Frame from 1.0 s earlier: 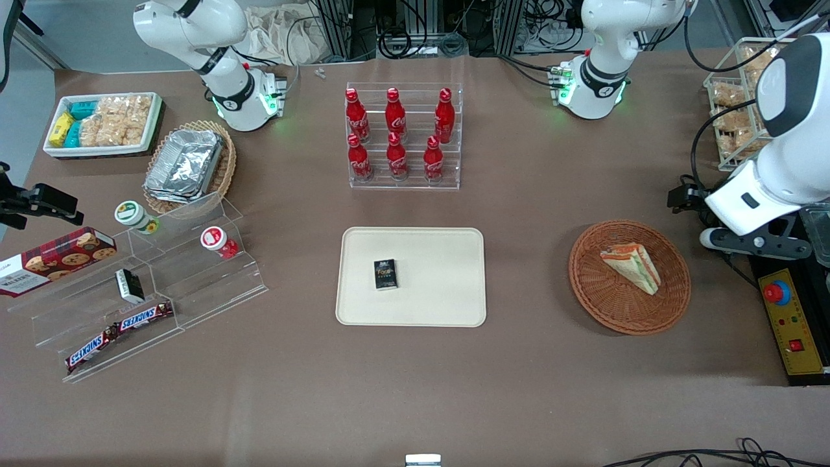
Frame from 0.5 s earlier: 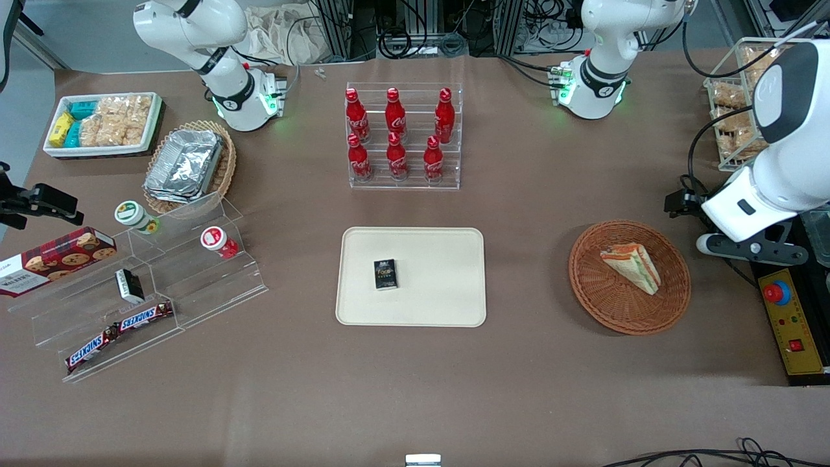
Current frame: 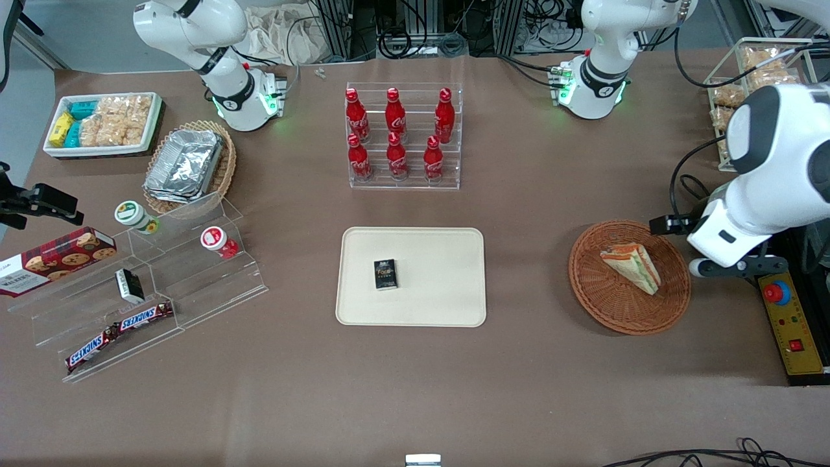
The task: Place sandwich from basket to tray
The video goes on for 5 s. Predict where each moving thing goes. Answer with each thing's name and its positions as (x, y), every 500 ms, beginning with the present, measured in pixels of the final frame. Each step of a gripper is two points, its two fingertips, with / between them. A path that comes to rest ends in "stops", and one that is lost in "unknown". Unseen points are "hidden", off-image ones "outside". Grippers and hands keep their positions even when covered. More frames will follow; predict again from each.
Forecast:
wrapped triangular sandwich: (633, 266) (633, 266) (633, 266) (633, 266) (633, 266) (633, 266) (621, 264) (608, 262) hidden hidden hidden
gripper: (657, 237)/(705, 233) (637, 255)/(673, 239) (637, 263)/(667, 244) (634, 270)/(659, 247) (635, 278)/(657, 252) (628, 278)/(649, 253) (636, 275)/(645, 263) (610, 266)/(616, 261) (493, 253)/(500, 251) (463, 267)/(470, 267) (451, 275)/(476, 274)

